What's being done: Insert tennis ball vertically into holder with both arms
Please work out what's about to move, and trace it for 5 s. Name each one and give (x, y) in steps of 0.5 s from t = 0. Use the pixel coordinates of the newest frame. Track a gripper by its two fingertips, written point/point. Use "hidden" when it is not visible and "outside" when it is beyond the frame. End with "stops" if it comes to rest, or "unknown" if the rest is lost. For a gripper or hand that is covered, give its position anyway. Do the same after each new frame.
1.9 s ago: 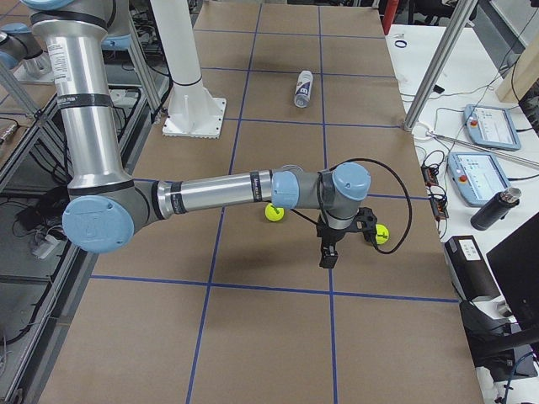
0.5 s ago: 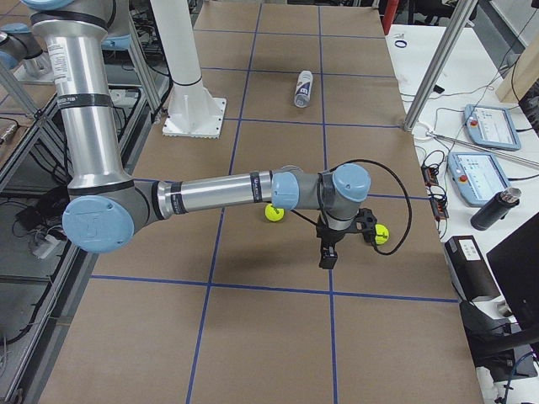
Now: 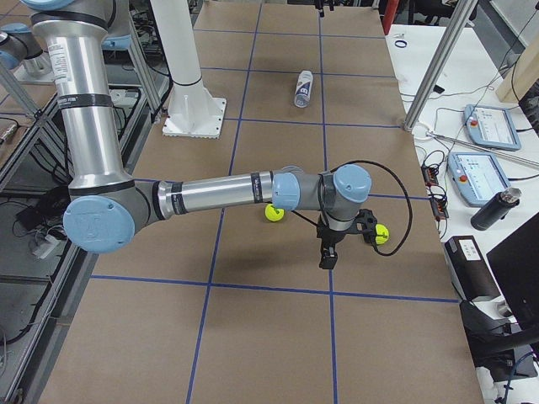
robot's left gripper: (331, 12)/(321, 18) (327, 41)/(314, 45) (318, 67)/(301, 69) (315, 81)/(297, 84) (310, 88)/(292, 91) (308, 92)/(290, 93) (306, 95)/(288, 96) (306, 97)/(289, 97) (307, 99)/(290, 99) (308, 100)/(291, 101) (308, 101)/(293, 102)

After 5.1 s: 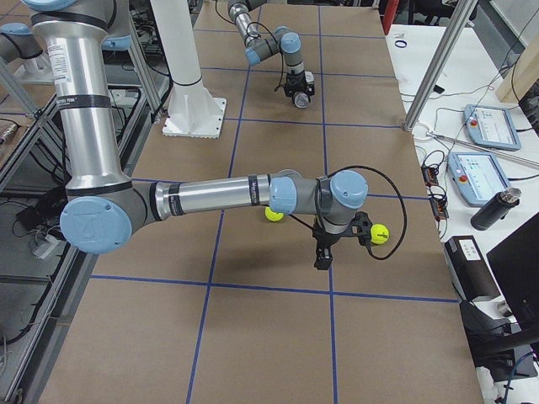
clear tennis ball can: (304, 89) (311, 85) (315, 83) (315, 86) (314, 90) (314, 94) (310, 97) (306, 100) stops
robot's left gripper: (308, 101)/(294, 102) (320, 95)/(305, 98) (326, 86)/(310, 93) (327, 80)/(313, 88) (326, 72)/(312, 79) (325, 72)/(311, 78) (319, 78)/(306, 84) (315, 82)/(302, 88) stops
robot's right gripper: (315, 238)/(317, 265) (316, 236)/(318, 264) (318, 228)/(321, 255) (320, 208)/(327, 233) (321, 200)/(329, 224) stops

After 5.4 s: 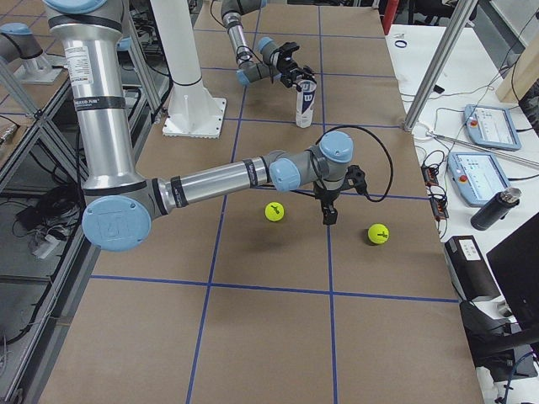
yellow tennis ball: (275, 211) (275, 211) (275, 211) (275, 211) (275, 211) (275, 210) (275, 209) (275, 208) (288, 175) (305, 136) (309, 104)
robot's right gripper: (318, 199)/(326, 222) (317, 199)/(324, 222) (308, 201)/(314, 223) (296, 193)/(300, 214) (283, 195)/(287, 216) (278, 200)/(282, 219) (274, 205)/(278, 220) (275, 203)/(278, 217) (298, 172)/(301, 186) (312, 127)/(313, 140) (313, 96)/(312, 109)

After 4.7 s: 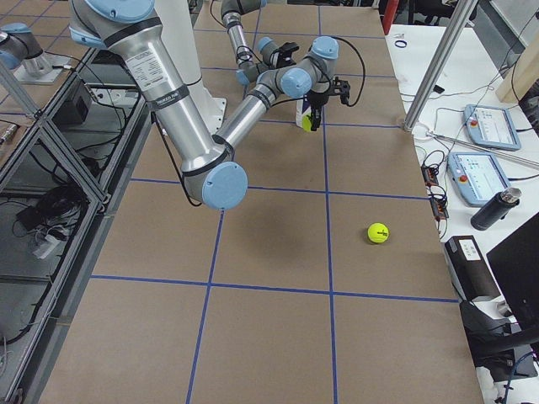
yellow tennis ball: (310, 123) (309, 95) (309, 80) (309, 78) (308, 80) (307, 95) (304, 118) stops
robot's right gripper: (313, 117)/(313, 129) (313, 88)/(311, 100) (312, 75)/(309, 87) (313, 75)/(311, 86) (312, 76)/(310, 87) (312, 74)/(309, 89) (314, 78)/(311, 93) (336, 115)/(336, 132) (369, 159)/(373, 177) (389, 193)/(394, 209) (386, 207)/(391, 223)

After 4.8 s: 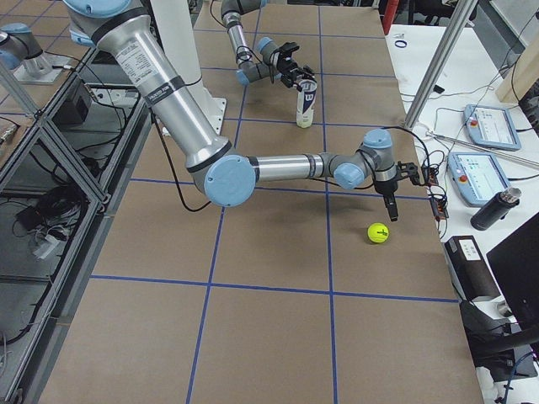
yellow tennis ball: (378, 233) (378, 233) (377, 233) (378, 223) (381, 203) (366, 164) (342, 119) (321, 86) (316, 84) (311, 81) (308, 86)
robot's right gripper: (389, 203)/(394, 220) (382, 213)/(388, 229) (377, 221)/(384, 236) (376, 227)/(382, 239) (382, 213)/(386, 224) (371, 159)/(370, 172) (339, 108)/(335, 120) (323, 81)/(318, 94) (316, 74)/(311, 86) (311, 73)/(306, 86) (310, 75)/(306, 87)

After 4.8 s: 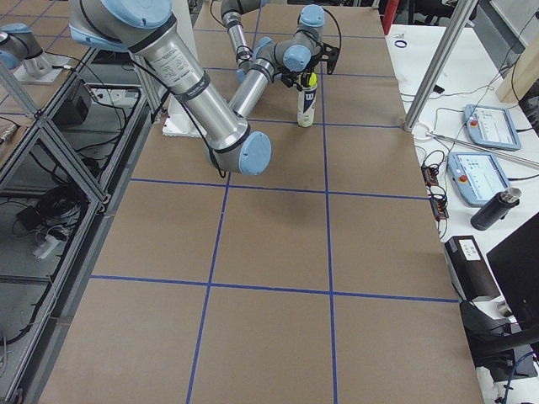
yellow tennis ball: (308, 80) (307, 95) (307, 109) (307, 109) (307, 109) hidden hidden hidden (307, 109) stops
robot's left gripper: (315, 83)/(302, 90) (315, 83)/(302, 90) (315, 83)/(302, 90) (315, 83)/(301, 90) (316, 77)/(301, 85) (310, 54)/(296, 61) (325, 36)/(315, 44) (341, 26)/(337, 37) (346, 13)/(345, 23) (327, 8)/(329, 15) (308, 7)/(312, 14)
robot's right gripper: (310, 75)/(306, 87) (311, 73)/(305, 88) (312, 72)/(305, 89) (315, 75)/(309, 92) (323, 86)/(316, 103) (329, 113)/(325, 131) (335, 141)/(335, 160) (338, 161)/(340, 180) (341, 172)/(344, 191) (345, 185)/(349, 205) (343, 204)/(345, 228)

